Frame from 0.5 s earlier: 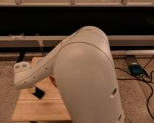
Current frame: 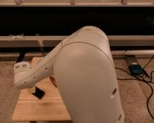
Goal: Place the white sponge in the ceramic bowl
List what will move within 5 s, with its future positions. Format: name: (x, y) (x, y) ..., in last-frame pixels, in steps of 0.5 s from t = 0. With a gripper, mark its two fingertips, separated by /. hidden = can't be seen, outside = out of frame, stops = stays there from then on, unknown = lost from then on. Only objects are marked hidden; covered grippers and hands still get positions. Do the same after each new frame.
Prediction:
robot's right gripper: (31, 94)/(30, 76) (31, 94)/(30, 76) (31, 94)/(30, 76) (31, 94)/(30, 76) (31, 94)/(31, 76) (43, 98)/(46, 80) (59, 105)/(64, 88) (69, 104)/(77, 89) (72, 100)/(81, 88) (68, 98)/(77, 86) (71, 96)/(75, 90)

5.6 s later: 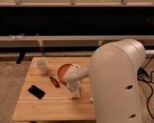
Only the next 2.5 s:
white sponge: (76, 94) (78, 91) (78, 83) (77, 77) hidden hidden
robot's right gripper: (73, 93)/(73, 93) (75, 93)/(75, 92) (76, 87)/(76, 86) (74, 76)/(75, 74) (69, 77)/(74, 68) (63, 79)/(68, 64)

